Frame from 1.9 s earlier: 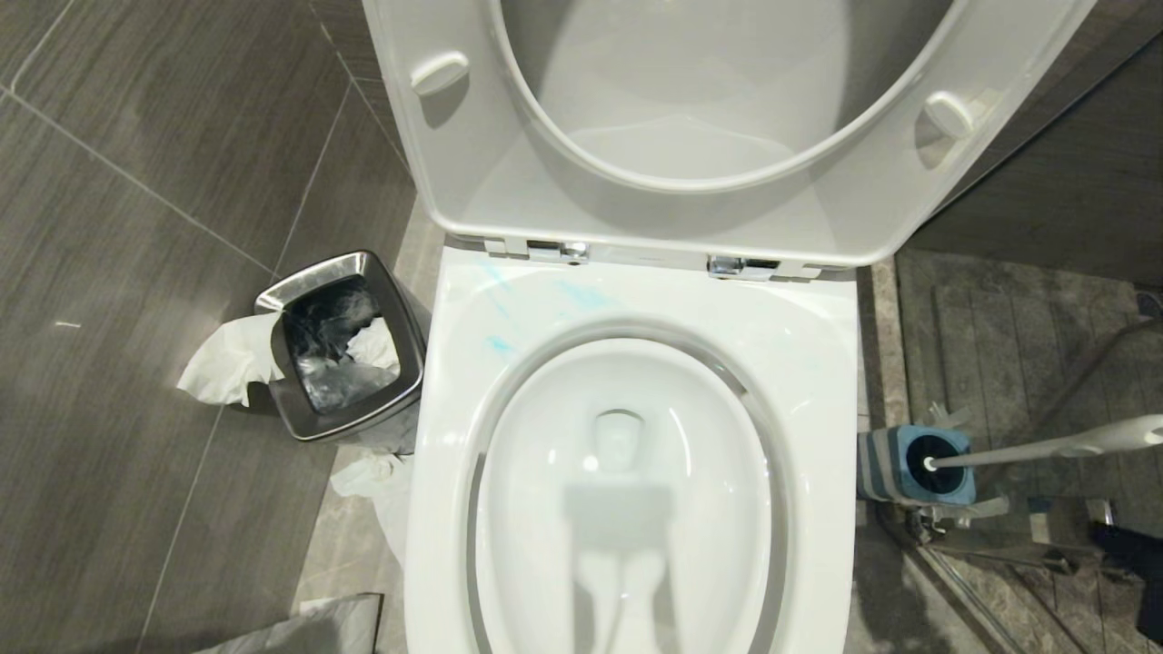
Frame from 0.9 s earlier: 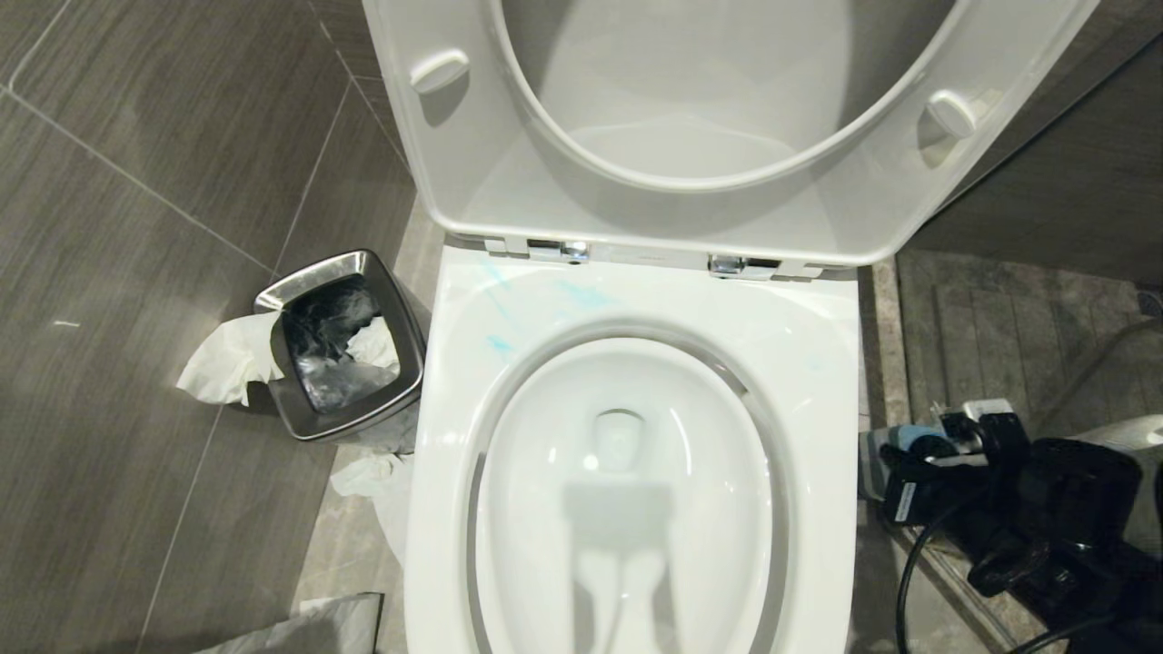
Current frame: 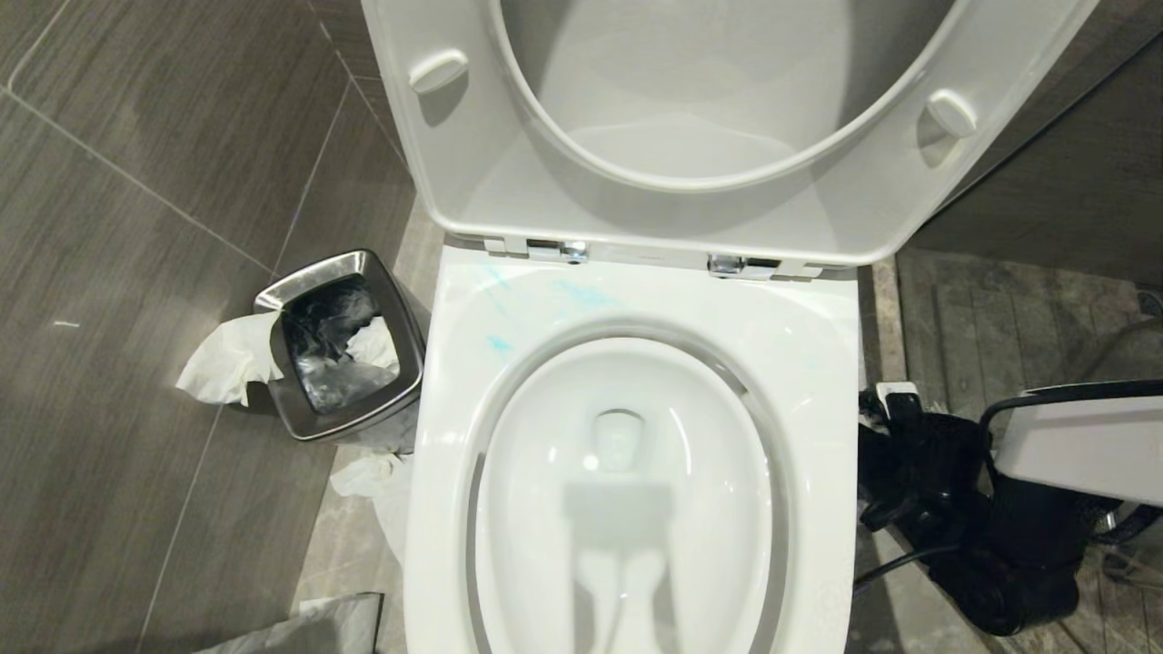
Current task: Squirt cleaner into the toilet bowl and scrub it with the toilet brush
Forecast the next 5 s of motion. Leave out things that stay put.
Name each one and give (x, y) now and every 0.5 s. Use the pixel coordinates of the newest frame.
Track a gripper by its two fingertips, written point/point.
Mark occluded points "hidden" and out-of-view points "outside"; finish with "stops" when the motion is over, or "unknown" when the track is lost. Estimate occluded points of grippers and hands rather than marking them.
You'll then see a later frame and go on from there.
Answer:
robot's right gripper: (822, 428)/(849, 428) (792, 401)/(847, 401) (770, 389)/(831, 385) (757, 379)/(820, 370) (754, 365)/(819, 355) (752, 357)/(816, 347) (753, 350)/(815, 336) (748, 343)/(809, 326) (747, 335)/(808, 319) stops

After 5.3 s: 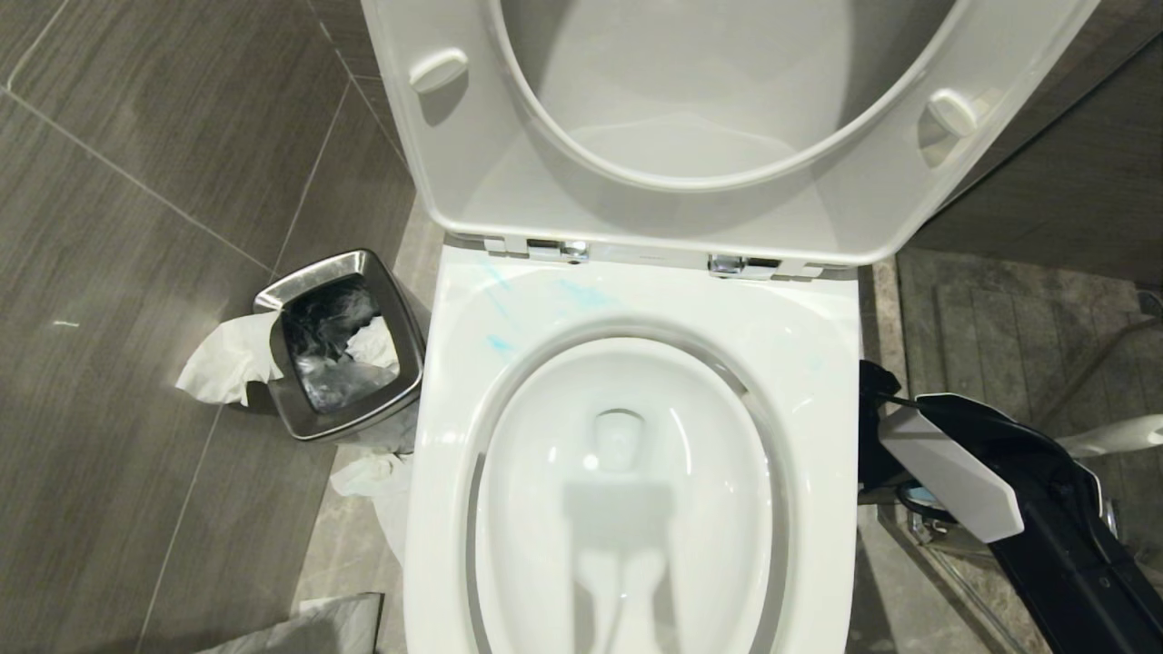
white toilet cleaner bottle with orange cap: hidden hidden hidden (818, 349) (846, 330) (921, 324) (1029, 339) (1101, 365) (1138, 389) (1154, 401) (1157, 401)
robot's right gripper: (747, 329)/(806, 314) (761, 325)/(793, 317) (778, 317)/(809, 313) (796, 307)/(829, 305) (830, 295)/(868, 294) (895, 310)/(941, 311) (998, 327)/(1059, 331) (1089, 348)/(1161, 351) outside outside outside

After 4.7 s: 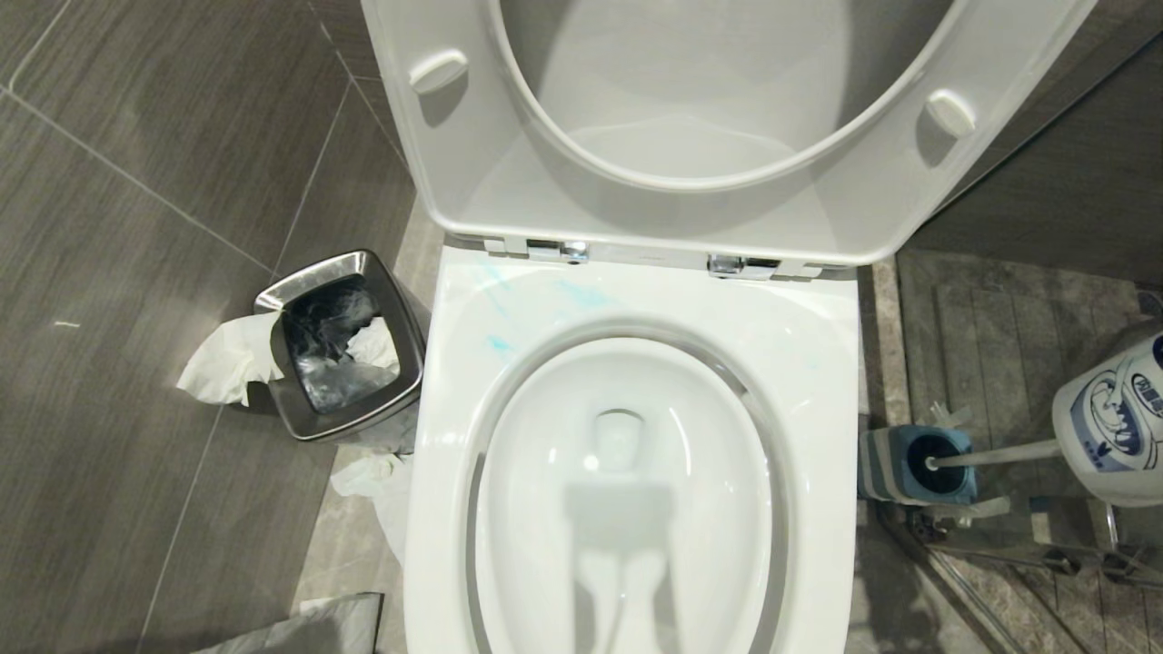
white toilet cleaner bottle with orange cap: (1156, 403) (1157, 400) (1158, 392) (1158, 391) (1158, 392) (1156, 397) (1147, 388) (1132, 373) (1050, 300) (944, 313) (841, 356)
robot's right gripper: outside outside outside outside outside outside outside outside (1022, 290)/(1091, 278) (888, 308)/(945, 289) (814, 352)/(861, 329)

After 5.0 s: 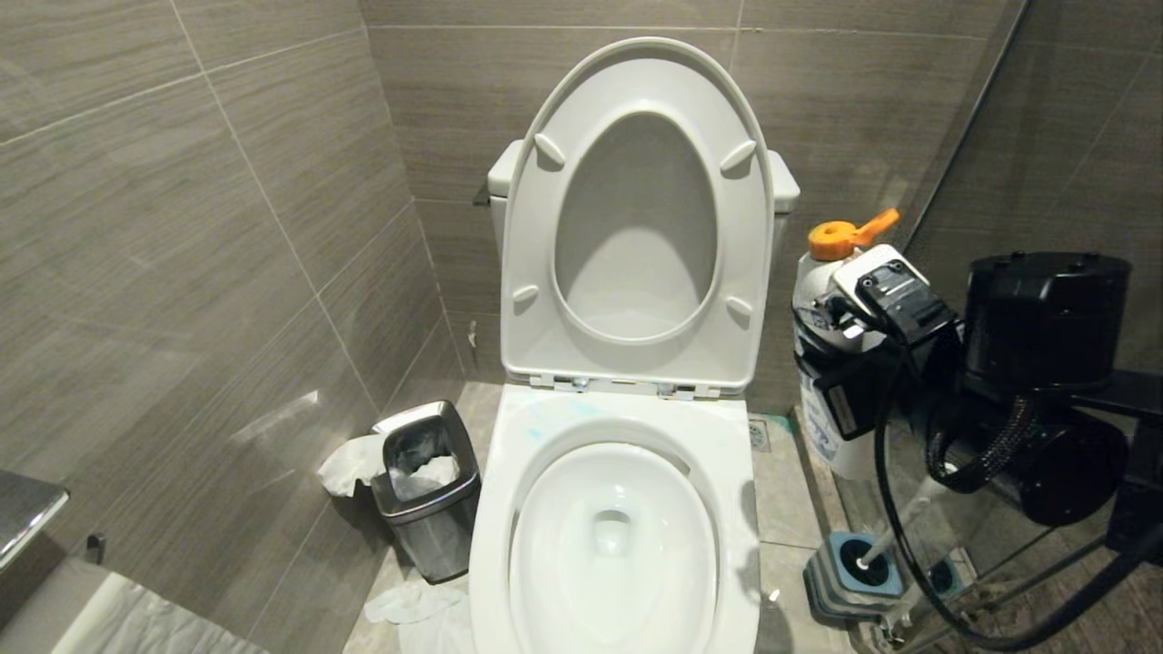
white toilet cleaner bottle with orange cap: (841, 356) (795, 370) (771, 384) (780, 398) (784, 401) (776, 377) (766, 366) (769, 363) (769, 358) (769, 353) (759, 367)
robot's right gripper: (814, 352)/(861, 329) (770, 367)/(811, 339) (756, 392)/(789, 358) (756, 406)/(776, 366) (766, 407)/(777, 365) (750, 380)/(755, 339) (747, 380)/(743, 340) stops

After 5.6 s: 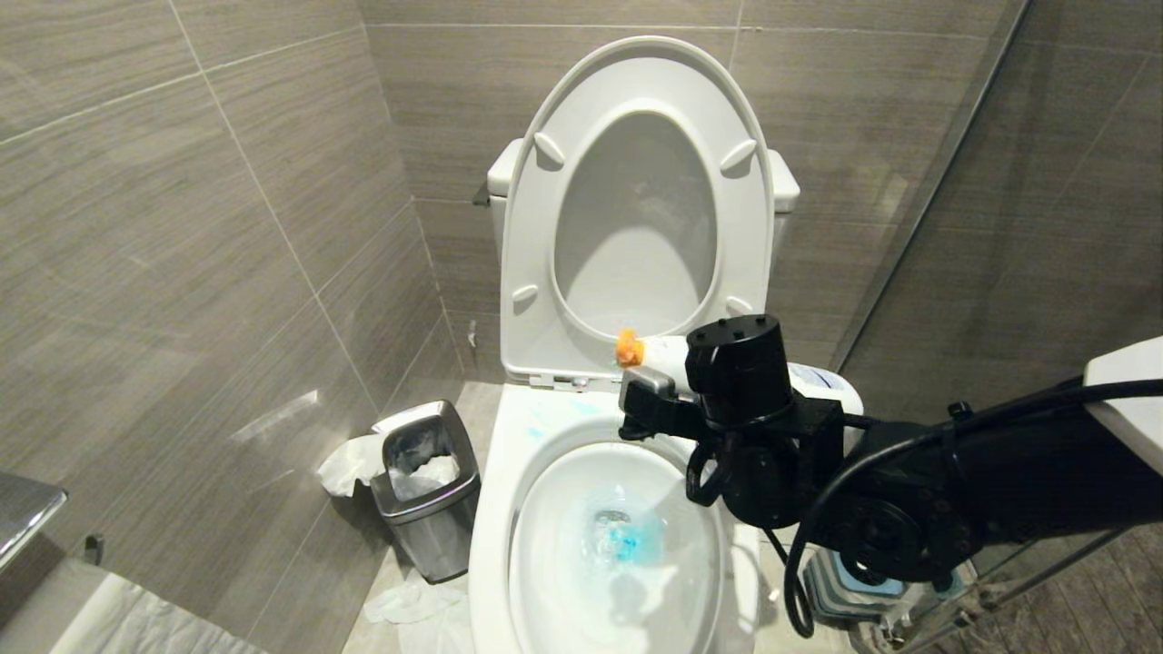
white toilet cleaner bottle with orange cap: (747, 385) (721, 378) (703, 360) (750, 349) (807, 340) (913, 383) (951, 401) (941, 402) (892, 395) (866, 390) (849, 386)
robot's right gripper: (723, 388)/(735, 350) (716, 372)/(737, 336) (688, 350)/(719, 318) (683, 327)/(723, 305) (781, 336)/(824, 321) (894, 373)/(939, 362) (932, 394)/(978, 385) (917, 376)/(962, 369) (866, 375)/(904, 369) (848, 377)/(882, 373) (837, 376)/(869, 373)

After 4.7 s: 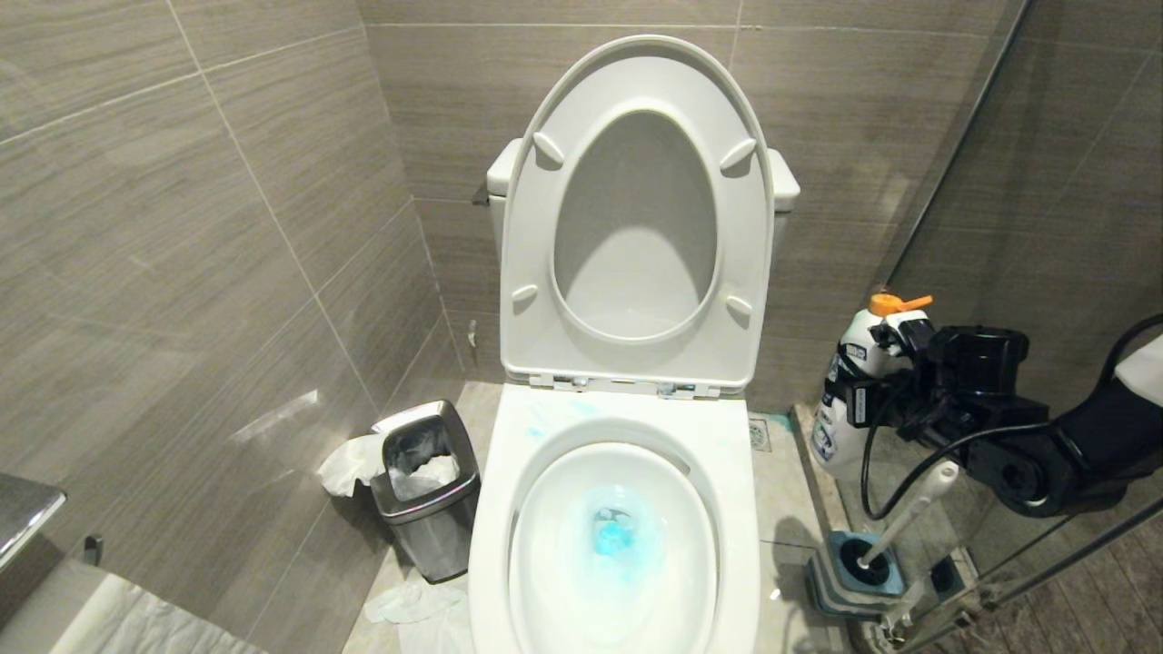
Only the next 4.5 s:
white toilet cleaner bottle with orange cap: (858, 389) (841, 383) (828, 381) (822, 381) (817, 365) (807, 357) hidden hidden hidden hidden
robot's right gripper: (843, 378)/(875, 374) (830, 372)/(861, 368) (817, 370)/(847, 367) (814, 371)/(843, 368) (807, 353)/(836, 349) (802, 346)/(830, 342) (792, 328)/(820, 324) (779, 321)/(806, 316) (777, 305)/(805, 300) (777, 304)/(805, 299)

